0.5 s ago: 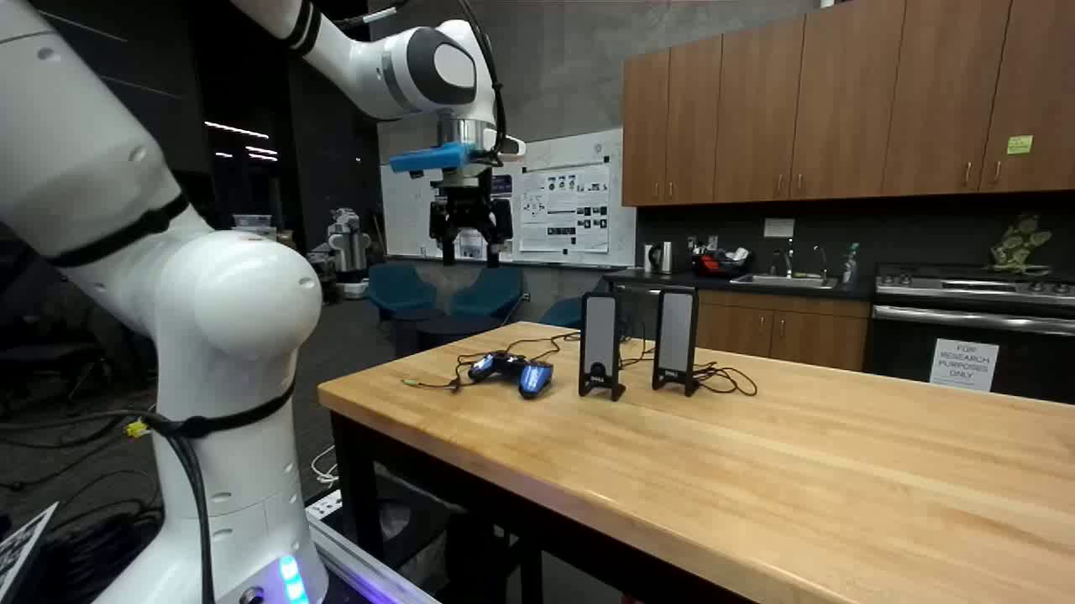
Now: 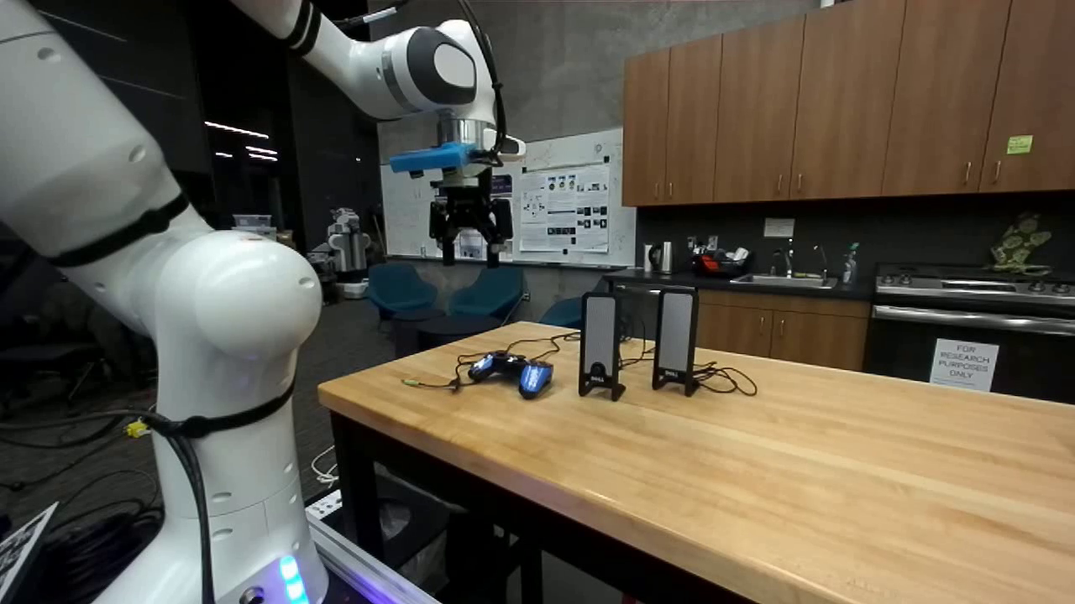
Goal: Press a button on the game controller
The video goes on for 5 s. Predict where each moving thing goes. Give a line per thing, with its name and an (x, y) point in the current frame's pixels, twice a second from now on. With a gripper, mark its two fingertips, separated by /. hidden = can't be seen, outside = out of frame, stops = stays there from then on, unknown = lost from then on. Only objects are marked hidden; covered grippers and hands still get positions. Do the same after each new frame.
gripper: (492, 270)/(451, 268) (492, 270)/(451, 268) (492, 270)/(451, 268) (492, 270)/(451, 268) (494, 270)/(454, 268) (520, 290)/(480, 292) (507, 308)/(474, 308) (497, 323)/(488, 323) (496, 330)/(496, 330) (501, 341)/(500, 340) (508, 348)/(508, 348)

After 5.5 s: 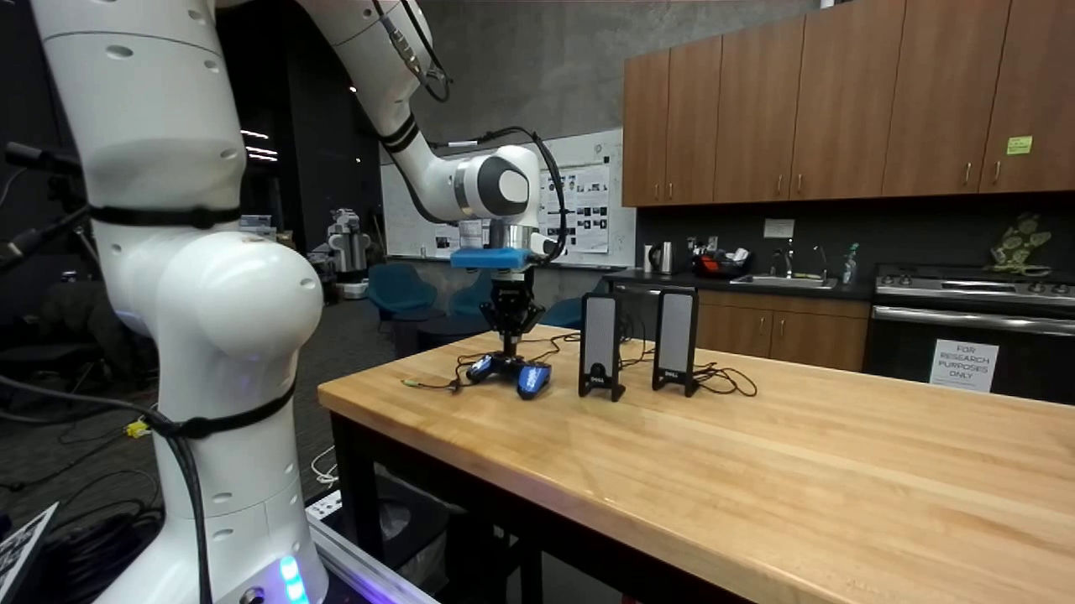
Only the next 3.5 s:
gripper: (510, 356)/(510, 356) (515, 348)/(515, 348) (513, 339)/(513, 339) (501, 348)/(501, 348) (498, 353)/(498, 353) (497, 347)/(496, 347) (494, 325)/(493, 325) (500, 312)/(485, 311)

